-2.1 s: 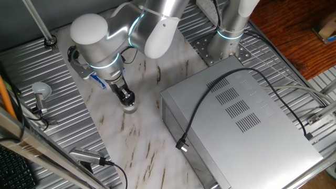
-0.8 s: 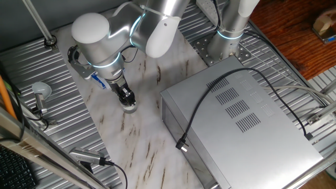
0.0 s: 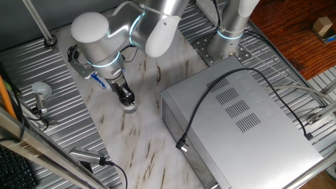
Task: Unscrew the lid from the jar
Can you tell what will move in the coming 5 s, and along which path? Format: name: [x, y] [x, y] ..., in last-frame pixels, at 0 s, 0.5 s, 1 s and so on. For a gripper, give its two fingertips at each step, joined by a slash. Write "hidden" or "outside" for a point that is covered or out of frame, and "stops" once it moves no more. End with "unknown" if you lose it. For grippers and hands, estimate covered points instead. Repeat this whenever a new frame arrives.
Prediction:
robot gripper: [131, 103]/[123, 93] [131, 102]/[122, 94] [132, 101]/[121, 94] [133, 101]/[120, 95] [133, 101]/[120, 95] [133, 100]/[120, 95] [133, 99]/[119, 96] [133, 98]/[119, 97] [134, 98]/[118, 98] [136, 98]/[117, 97] [135, 100]/[118, 94]

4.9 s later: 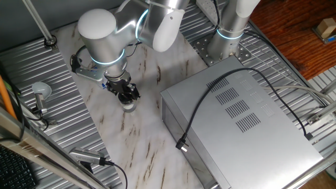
robot gripper: [135, 99]/[118, 94] [134, 101]/[119, 93] [133, 103]/[120, 92] [130, 103]/[123, 92] stops

